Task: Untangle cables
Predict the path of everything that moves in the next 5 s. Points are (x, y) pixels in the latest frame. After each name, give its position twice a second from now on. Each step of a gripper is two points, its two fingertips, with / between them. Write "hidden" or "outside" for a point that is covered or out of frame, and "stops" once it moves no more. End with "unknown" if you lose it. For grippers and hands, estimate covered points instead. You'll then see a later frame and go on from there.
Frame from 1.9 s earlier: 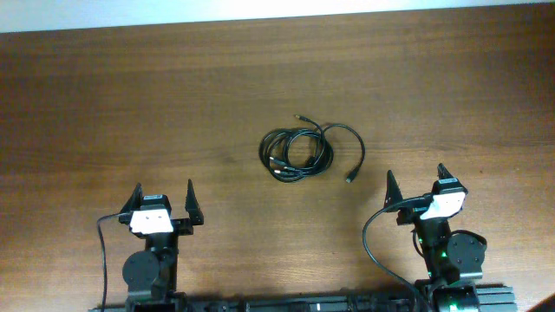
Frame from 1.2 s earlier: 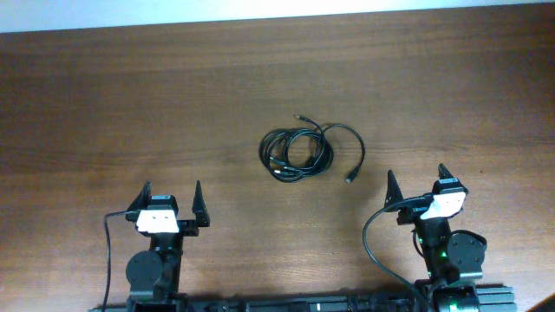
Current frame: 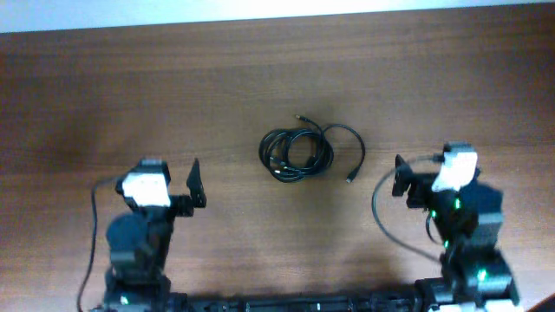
black cable with small plugs: (299, 150) (299, 150) (299, 150) (299, 150) (299, 150) (329, 144) (323, 141) (309, 139) (294, 137) (280, 134) (308, 148)
black cable with metal-tipped plugs: (295, 155) (295, 155) (295, 155) (295, 155) (295, 155) (323, 149) (315, 146) (300, 143) (286, 140) (271, 137) (306, 142)
black cable with large black plugs: (310, 153) (310, 153) (310, 153) (310, 153) (310, 153) (334, 150) (325, 151) (311, 149) (298, 146) (284, 143) (313, 147)
robot's left gripper: (147, 160)/(196, 161) (150, 125)/(197, 124) (210, 112)/(250, 119) (270, 107)/(303, 120) (284, 135)/(303, 145) (310, 127)/(310, 127) (318, 133)/(318, 133) (307, 123)/(307, 123) (284, 131)/(284, 131) (272, 123)/(272, 123) (294, 121)/(294, 121)
robot's right gripper: (398, 158)/(444, 158) (389, 143)/(433, 144) (382, 145)/(425, 145) (377, 147)/(418, 147) (376, 147)/(417, 147) (368, 148)/(407, 146) (351, 157)/(368, 159) (346, 145)/(356, 148) (357, 149)/(357, 149) (336, 133)/(348, 135) (332, 109)/(347, 108)

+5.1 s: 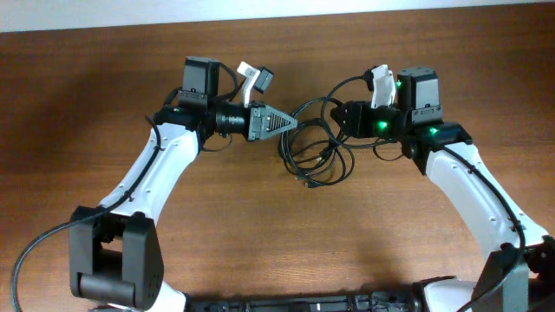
black cable with small plugs: (314, 153) (297, 164) (284, 154) (289, 150) (294, 145) (331, 142) (376, 140) (395, 139) (389, 132) (371, 118) (353, 110)
black cable with metal-tipped plugs: (312, 146) (297, 152) (276, 151) (270, 148) (265, 146) (262, 143) (261, 140) stops
black cable with large black plugs: (317, 150) (297, 169) (279, 166) (275, 168) (271, 170) (279, 160) (289, 148) (294, 143) (291, 142) (285, 140) (287, 139)
robot's left gripper: (296, 122)/(296, 122) (271, 138)/(271, 138) (239, 137)/(239, 137) (225, 143)/(225, 143) (219, 148)/(219, 148) (169, 147)/(169, 147) (174, 128)/(174, 128) (218, 136)/(247, 126) (220, 141)/(256, 140) stops
robot's right gripper: (333, 113)/(349, 113) (344, 83)/(344, 82) (334, 151)/(348, 150) (279, 145)/(292, 137) (319, 152)/(320, 152) (416, 140)/(416, 140) (392, 117)/(392, 117) (371, 142)/(381, 142) (364, 152)/(364, 152) (377, 88)/(377, 88) (408, 108)/(419, 109)

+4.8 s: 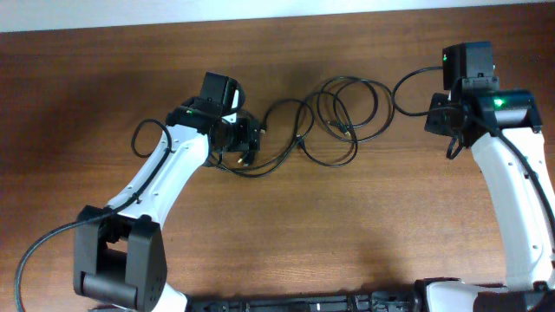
black cable with small plugs: (355, 109) (350, 112) (338, 117) (321, 82) (319, 44) (442, 103) (546, 145) (527, 130) (509, 140) stops
black cable with large black plugs: (287, 139) (287, 139) (287, 139) (288, 137) (290, 135) (298, 141) (305, 146) (305, 146) (305, 146) (301, 146) (300, 146)
robot's left gripper: (220, 140)/(256, 138) (220, 140)/(256, 138) (220, 141)/(256, 139) (220, 141)/(256, 139) (219, 141)/(256, 140) (219, 141)/(256, 140) (219, 142)/(256, 140) (219, 142)/(256, 141) (218, 143)/(255, 141) (184, 145)/(224, 138) (165, 152)/(204, 139)
robot's right gripper: (451, 119)/(459, 120) (324, 113)/(335, 109) (314, 121)/(325, 116) (321, 128)/(322, 128) (325, 14)/(325, 14) outside outside outside (456, 95)/(470, 103) (309, 126)/(327, 121) (289, 141)/(307, 140)

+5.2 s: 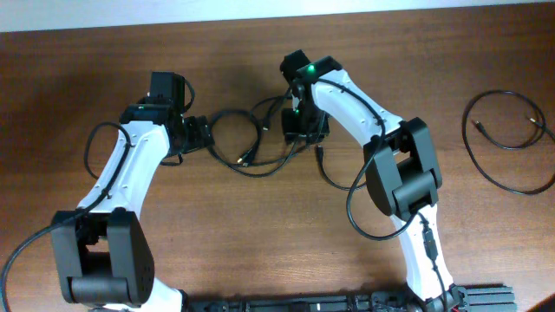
black cable with metal-tipped plugs: (262, 139) (269, 125) (276, 111) (283, 97) (284, 97) (464, 50) (421, 87) (436, 105) (452, 123) (458, 130) (470, 147)
black cable with large black plugs: (300, 146) (302, 145) (304, 145) (305, 145) (305, 145) (265, 150) (296, 145) stops
robot's left gripper: (165, 152)/(204, 139) (165, 154)/(204, 141) (165, 154)/(204, 141) (192, 133)/(229, 127) (232, 129)/(232, 129) (171, 159)/(171, 159) (224, 155)/(224, 155) stops
robot's right gripper: (288, 143)/(303, 143) (294, 154)/(294, 154) (290, 40)/(290, 40) outside outside (478, 13)/(478, 13) (514, 25)/(514, 25) outside (514, 110)/(537, 126) (489, 107)/(500, 114) (522, 164)/(522, 164)

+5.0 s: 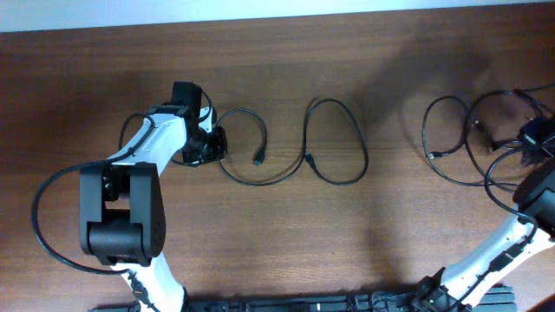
black cable with large black plugs: (296, 145) (297, 145) (307, 140) (310, 139) (302, 134) (308, 125) (391, 109) (473, 93) (491, 91) stops
robot's left gripper: (223, 156)/(223, 156) (226, 155)/(226, 155) (225, 156)/(244, 153) (221, 157)/(242, 154) (220, 156)/(242, 154) (217, 156)/(240, 153) (188, 161)/(213, 153) (188, 161)/(213, 153) (176, 129)/(208, 121) (153, 179)/(196, 172) (148, 182)/(193, 174)
robot's right gripper: (522, 164)/(522, 164) (381, 119)/(391, 121) (346, 120)/(367, 113) (355, 108)/(377, 102) (358, 132)/(359, 132) (318, 81)/(319, 81) outside (546, 56)/outside (465, 43)/(499, 55) (372, 91)/(415, 90) (386, 129)/(432, 127)

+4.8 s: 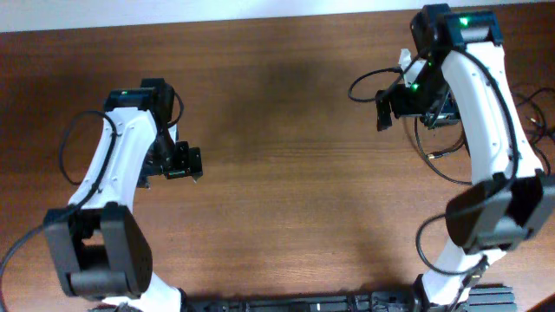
robot's left gripper: (152, 187)/(196, 180) (140, 183)/(187, 174) (132, 185)/(181, 175) (132, 184)/(181, 175) (133, 185)/(182, 175) (133, 185)/(182, 175) (133, 185)/(182, 175) (133, 185)/(182, 175) (144, 177)/(190, 172) (153, 182)/(199, 182) (153, 182)/(200, 182)
robot's right gripper: (380, 128)/(425, 127) (398, 148)/(448, 144) (410, 162)/(463, 158) (406, 160)/(457, 156) (414, 154)/(467, 149) (397, 171)/(443, 167) stops

